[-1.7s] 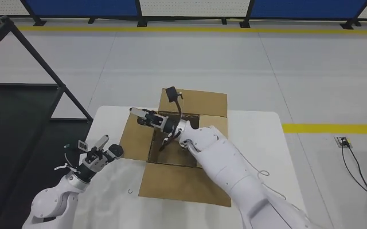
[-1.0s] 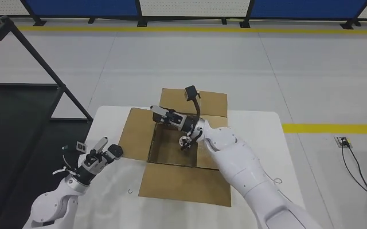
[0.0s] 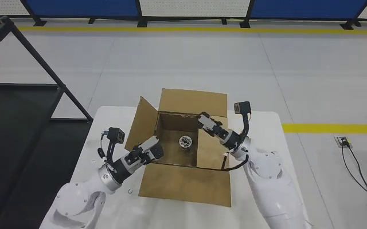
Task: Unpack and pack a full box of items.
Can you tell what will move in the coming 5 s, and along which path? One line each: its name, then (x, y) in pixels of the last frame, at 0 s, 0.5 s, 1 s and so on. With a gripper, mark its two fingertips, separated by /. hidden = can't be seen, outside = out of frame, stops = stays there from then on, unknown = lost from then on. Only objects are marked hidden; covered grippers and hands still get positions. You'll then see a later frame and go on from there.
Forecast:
robot's left gripper: (160, 147)/(155, 137) (191, 146)/(204, 132) (178, 133)/(192, 117) (186, 139)/(196, 121) (195, 139)/(204, 120) (202, 135)/(210, 118) (210, 135)/(220, 120) (214, 131)/(224, 114) (203, 131)/(209, 118) (172, 126)/(166, 114) (150, 132)/(138, 120)
robot's right gripper: (200, 118)/(198, 116) (230, 133)/(222, 129) (252, 138)/(239, 131) (245, 137)/(234, 131) (234, 153)/(225, 144) (219, 155)/(215, 147) (209, 170)/(208, 155) (195, 166)/(206, 158) (216, 156)/(225, 151) (235, 142)/(237, 147) (235, 140)/(239, 144)

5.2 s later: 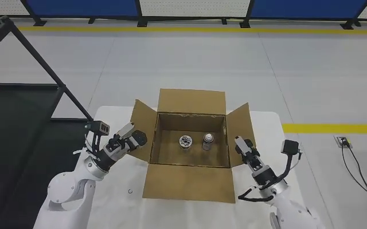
robot's left gripper: (144, 135)/(130, 123) (130, 138)/(113, 128) (127, 140)/(112, 128) (127, 142)/(111, 129) (125, 144)/(108, 132) (124, 146)/(106, 134) (126, 147)/(108, 135) (127, 147)/(110, 134) stops
robot's right gripper: (237, 138)/(241, 142) (235, 134)/(244, 145) (235, 135)/(244, 148) (227, 136)/(240, 142) (207, 137)/(225, 136) (171, 138)/(203, 124) (176, 135)/(204, 124) (188, 142)/(215, 124) (196, 145)/(219, 127) (199, 144)/(213, 132) (198, 140)/(205, 134)

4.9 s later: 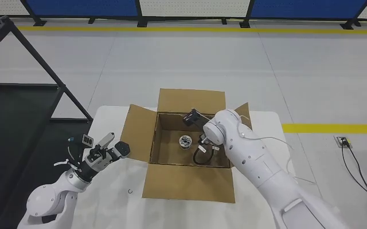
small spray can: (206, 141) (202, 135) (205, 133) (215, 128) (248, 144) (271, 159) (263, 163) (260, 165) (261, 165) hidden hidden
robot's left gripper: (128, 146)/(110, 133) (130, 147)/(113, 135) (133, 148)/(119, 136) (135, 150)/(122, 138) (140, 153)/(128, 140) (140, 152)/(129, 139) (140, 153)/(128, 140) (140, 154)/(129, 141) (140, 154)/(128, 141) (137, 154)/(124, 140) (132, 152)/(117, 138)
robot's right gripper: (200, 142)/(207, 135) (196, 133)/(204, 127) (202, 135)/(212, 128) (214, 122)/(226, 116) (287, 127)/(303, 126) (270, 158)/(282, 156) (260, 158)/(271, 157) (256, 161)/(267, 160) (249, 160)/(282, 156) (254, 124)/(300, 119) (185, 139)/(217, 119)

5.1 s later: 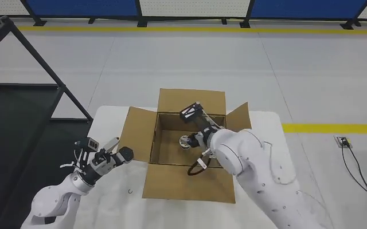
round metal part with holes: (185, 143) (185, 143) (185, 141) (183, 136) (182, 129) (237, 120) (289, 151) (284, 173) (281, 175) stops
robot's left gripper: (131, 151)/(115, 138) (129, 151)/(112, 137) (127, 150)/(110, 137) (127, 150)/(110, 137) (130, 152)/(114, 138) (135, 155)/(120, 141) (139, 156)/(126, 143) (143, 156)/(133, 143) stops
robot's right gripper: (180, 141)/(210, 121) (173, 147)/(200, 131) (173, 147)/(200, 134) (178, 143)/(190, 137) (174, 130)/(185, 123) (221, 120)/(239, 114) (290, 145)/(309, 150) (278, 170)/(293, 173) (275, 171)/(290, 174) (273, 172)/(290, 175) (269, 173)/(294, 177)

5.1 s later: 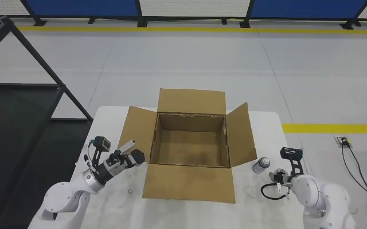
round metal part with holes: (280, 176) (280, 176) (280, 176) (280, 176) (280, 176) (280, 176) (285, 164) (292, 149) (290, 134) (246, 121) (205, 116)
robot's left gripper: (142, 154)/(132, 141) (142, 156)/(132, 143) (142, 157)/(131, 144) (142, 158)/(131, 145) (143, 159)/(132, 146) (143, 159)/(133, 146) (142, 157)/(132, 143) (139, 155)/(127, 142) (138, 153)/(125, 139) (137, 154)/(124, 140) (134, 153)/(121, 140)
robot's right gripper: (268, 174)/(294, 178) (277, 160)/(314, 170) (277, 160)/(314, 170) (274, 160)/(312, 167) (273, 180)/(303, 168) (271, 181)/(296, 169) (277, 173)/(287, 168) (285, 145)/(299, 139) (285, 145)/(298, 139) (233, 117)/(243, 106) (198, 121)/(205, 111)

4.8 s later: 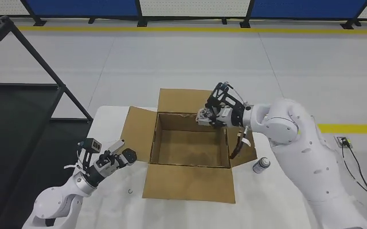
round metal part with holes: (205, 116) (205, 117) (190, 133) (186, 138) (182, 140) stops
robot's right gripper: (198, 120)/(205, 109) (198, 121)/(205, 111) (184, 138)/(190, 127) (180, 139)/(187, 129) (176, 146)/(183, 136) (175, 147)/(182, 138) (173, 148)/(184, 136) (170, 151)/(187, 129) (162, 150)/(176, 125) (158, 150)/(174, 119) (209, 145)/(244, 113)

